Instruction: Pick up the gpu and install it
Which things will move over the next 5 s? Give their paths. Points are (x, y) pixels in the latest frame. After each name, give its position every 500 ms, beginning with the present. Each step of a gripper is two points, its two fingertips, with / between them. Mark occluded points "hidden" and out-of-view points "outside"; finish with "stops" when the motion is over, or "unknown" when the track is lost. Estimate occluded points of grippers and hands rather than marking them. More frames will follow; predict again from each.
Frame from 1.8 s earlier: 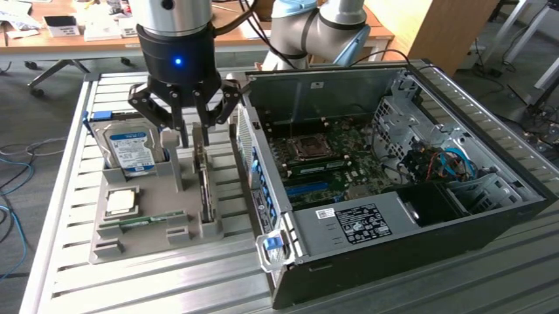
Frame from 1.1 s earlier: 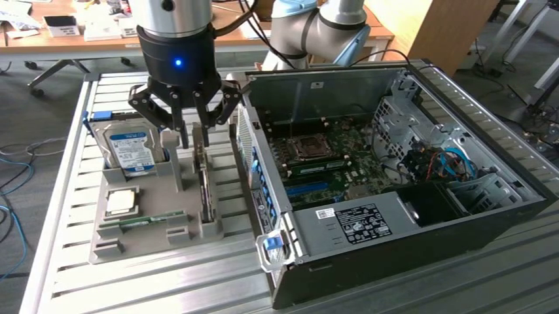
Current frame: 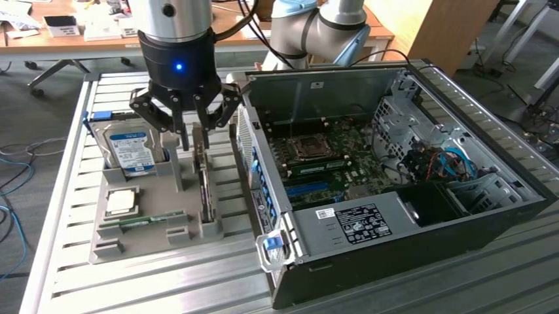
gripper: (206, 146)/(188, 148) (206, 146)/(188, 148) (206, 147)/(188, 148) (206, 148)/(188, 149) (206, 148)/(188, 150) (206, 151)/(188, 152) (206, 152)/(189, 154) (207, 152)/(189, 154) (207, 154)/(189, 156) stops

